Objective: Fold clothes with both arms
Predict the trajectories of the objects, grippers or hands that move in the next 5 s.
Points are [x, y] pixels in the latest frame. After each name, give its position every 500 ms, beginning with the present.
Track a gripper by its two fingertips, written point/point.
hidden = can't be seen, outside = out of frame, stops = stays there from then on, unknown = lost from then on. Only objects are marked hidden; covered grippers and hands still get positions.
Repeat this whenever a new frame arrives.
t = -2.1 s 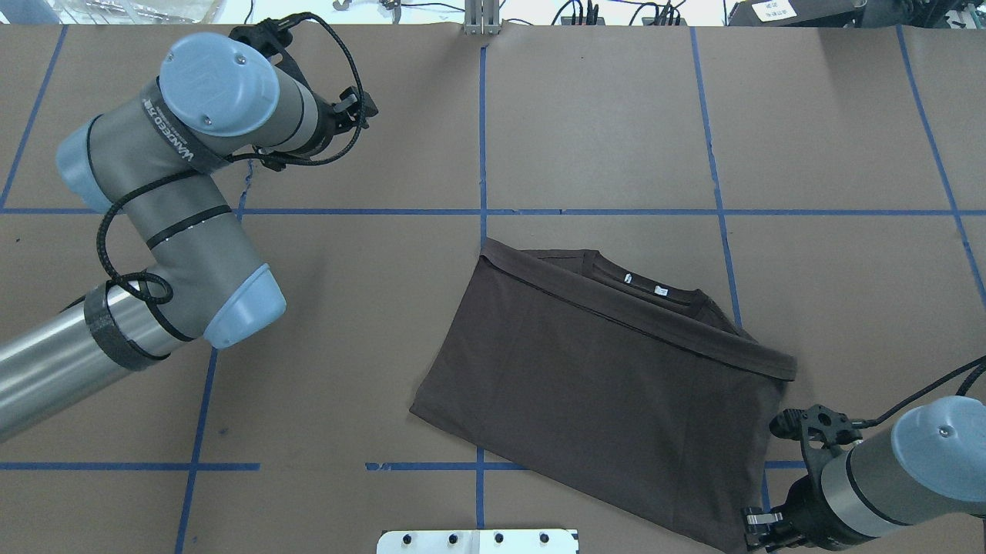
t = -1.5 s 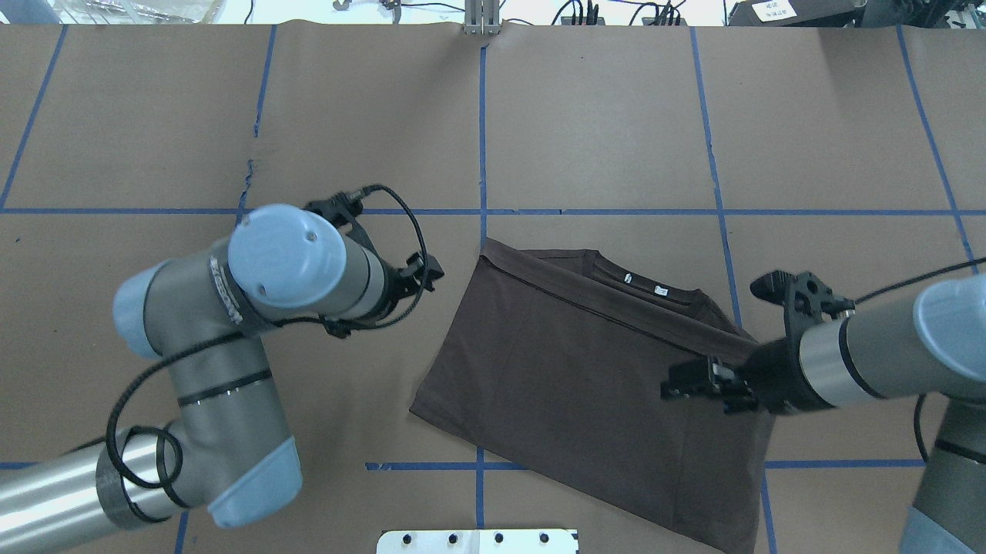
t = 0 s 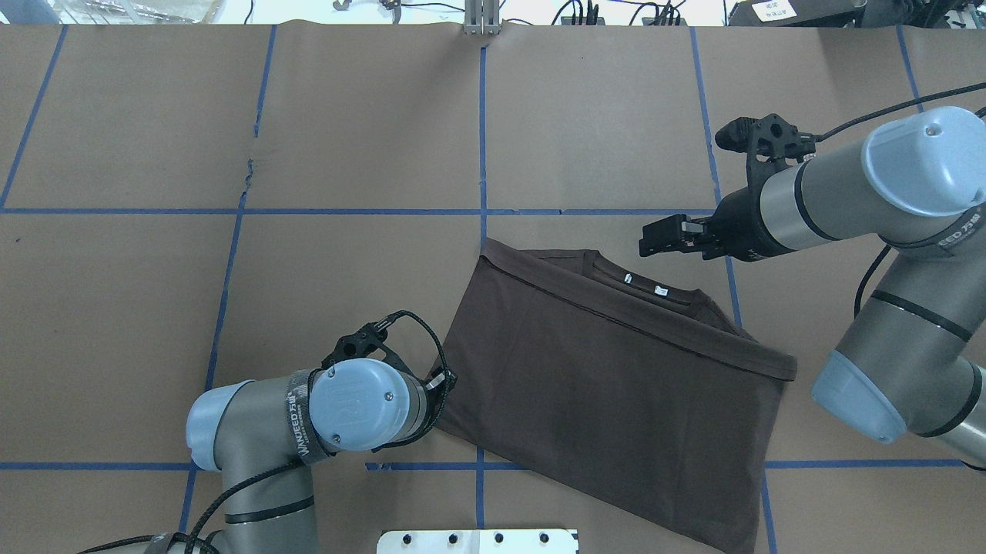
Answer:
dark brown t-shirt: [607, 386] [607, 384] [584, 371] [522, 337] [477, 284] [463, 258] stops
robot's left gripper: [409, 420]/[438, 394] [421, 397]/[422, 396] [401, 350]/[402, 350] [354, 233]/[355, 233] [377, 138]/[378, 137] [377, 106]/[379, 106] [348, 90]/[386, 76] [306, 128]/[364, 111] [277, 163]/[338, 147] [268, 172]/[329, 156] [271, 174]/[332, 158]
robot's right gripper: [642, 250]/[699, 253] [642, 248]/[700, 251] [643, 248]/[700, 251] [642, 248]/[699, 251] [641, 247]/[698, 251] [641, 249]/[699, 253] [634, 270]/[693, 273] [585, 306]/[647, 302] [541, 332]/[602, 323] [517, 356]/[575, 346] [512, 366]/[568, 356]

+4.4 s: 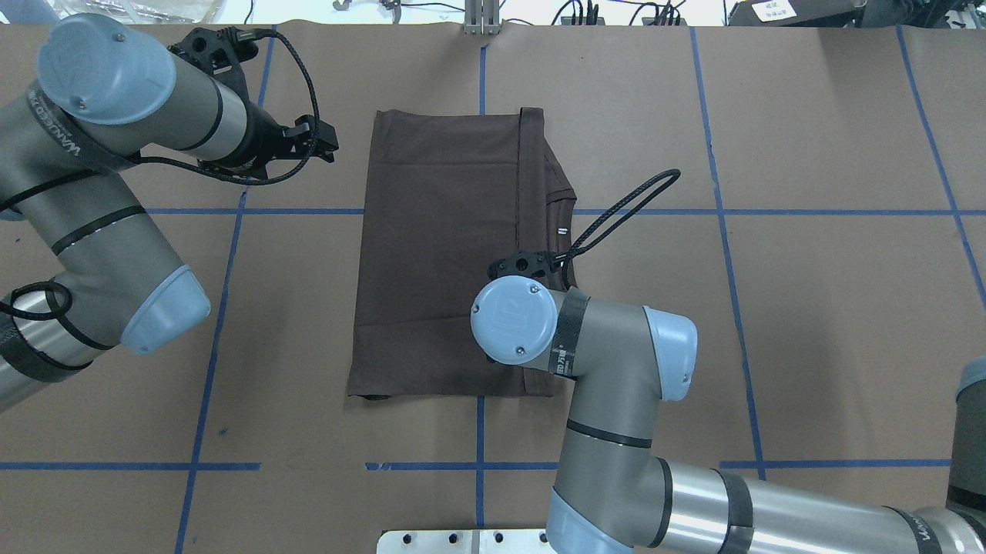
robot's right gripper: [520, 352]/[578, 342] [511, 366]/[568, 356] [516, 368]/[572, 358] [524, 366]/[580, 356] [532, 360]/[588, 350] [563, 347]/[620, 337] [610, 345]/[669, 332] [552, 304]/[612, 292] [522, 301]/[577, 289] [531, 311]/[585, 299] [536, 315]/[591, 303]

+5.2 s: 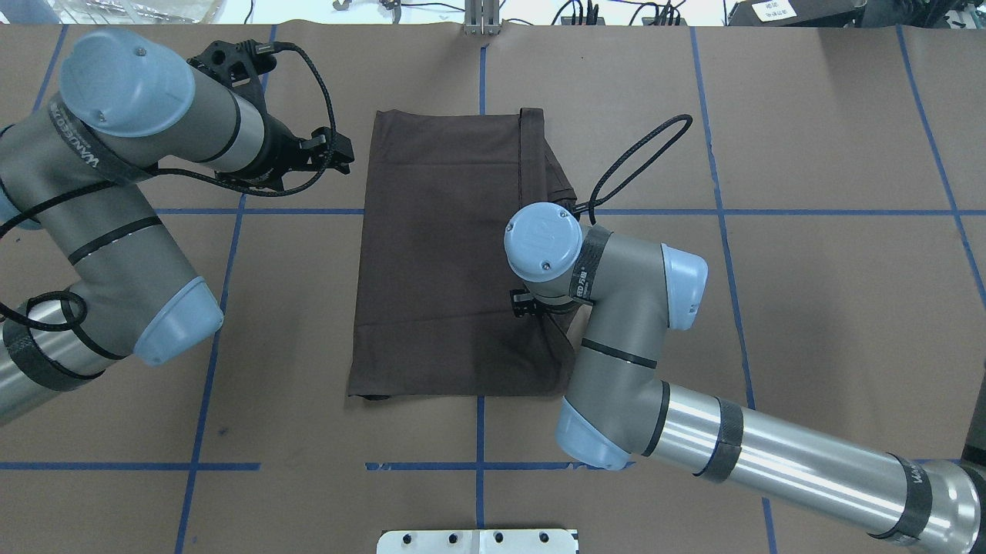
dark brown t-shirt: [464, 257] [472, 258] [480, 258] [488, 259] stops
robot's left gripper: [284, 183]/[344, 167] [287, 181]/[348, 165] [291, 179]/[351, 163] [317, 243]/[374, 221] [353, 377]/[406, 345] [371, 415]/[420, 383] [375, 404]/[417, 376] [387, 397]/[412, 381] [397, 393]/[404, 389] [400, 387]/[402, 386] [398, 379]/[400, 378]
robot's right gripper: [541, 312]/[596, 301] [581, 297]/[636, 287] [613, 283]/[670, 269] [578, 269]/[639, 258] [551, 271]/[615, 268] [545, 270]/[609, 270] [545, 270]/[609, 270] [546, 269]/[611, 269] [548, 270]/[612, 271] [547, 280]/[609, 295] [530, 321]/[580, 359]

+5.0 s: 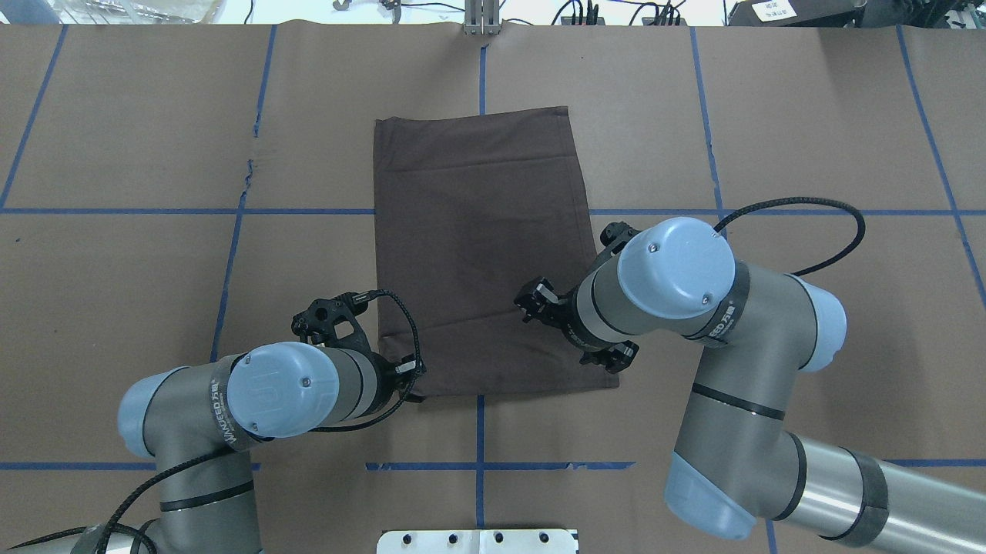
robot's right gripper: [530, 319]/[582, 356] [544, 328]/[588, 369] [551, 336]/[594, 376] [550, 352]/[593, 391] [549, 358]/[593, 397] [550, 358]/[593, 397] [555, 364]/[598, 403] [555, 367]/[599, 405] [554, 366]/[595, 403] [558, 368]/[586, 393] [566, 368]/[576, 377]

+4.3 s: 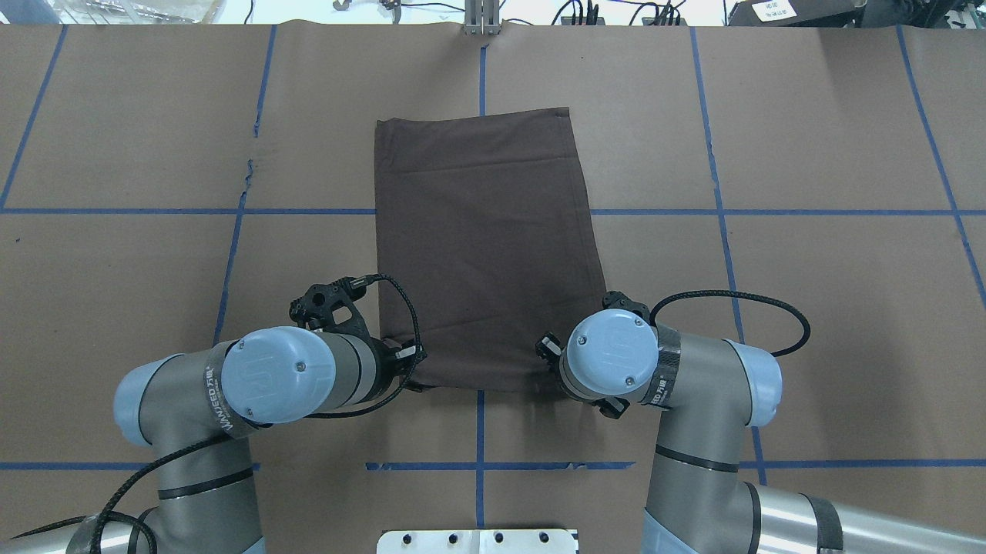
dark brown t-shirt: [487, 257] [487, 257] [487, 257] [487, 257] [483, 300] [477, 306] [473, 289] [471, 276] [468, 263] stops
robot's left gripper: [400, 366]/[402, 365] [400, 366]/[402, 365] [401, 366]/[403, 365] [399, 368]/[400, 367] [385, 418]/[387, 417] [385, 444]/[388, 444] [376, 324]/[378, 323] [371, 247]/[373, 246] [372, 226]/[374, 225] [335, 119]/[355, 109] [298, 109]/[348, 88]
robot's right gripper: [555, 366]/[590, 398] [562, 367]/[580, 384] [570, 369]/[571, 370] [561, 366]/[562, 367] [552, 414]/[554, 415] [553, 403]/[555, 404] [551, 292]/[552, 293] [537, 228]/[538, 229] [518, 205]/[520, 207] [526, 124]/[548, 147] [563, 77]/[606, 112]

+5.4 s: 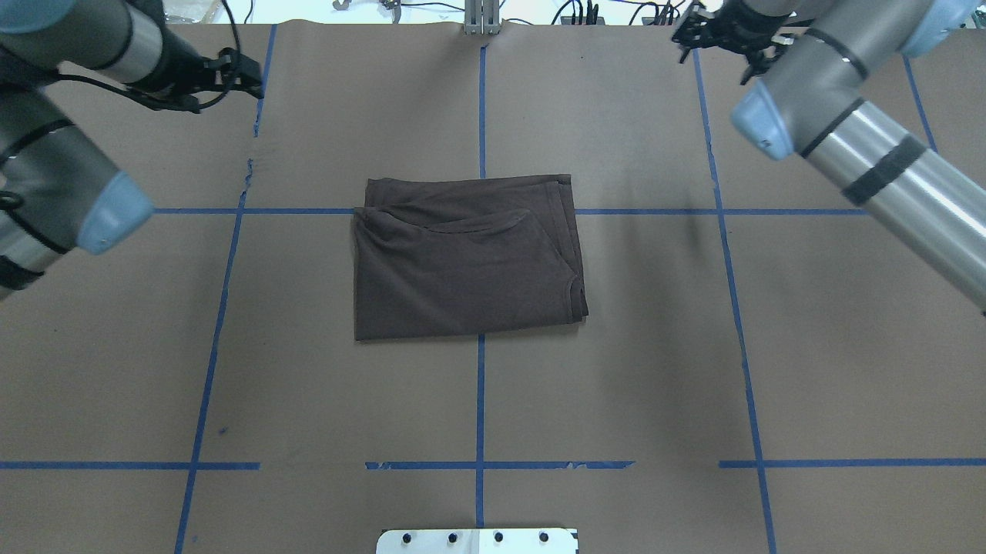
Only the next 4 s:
robot's left gripper: [194, 104]/[253, 93] outside/[4, 87] outside outside outside outside stops
robot's right gripper: [691, 62]/[747, 81] [957, 111]/outside outside outside outside outside outside stops

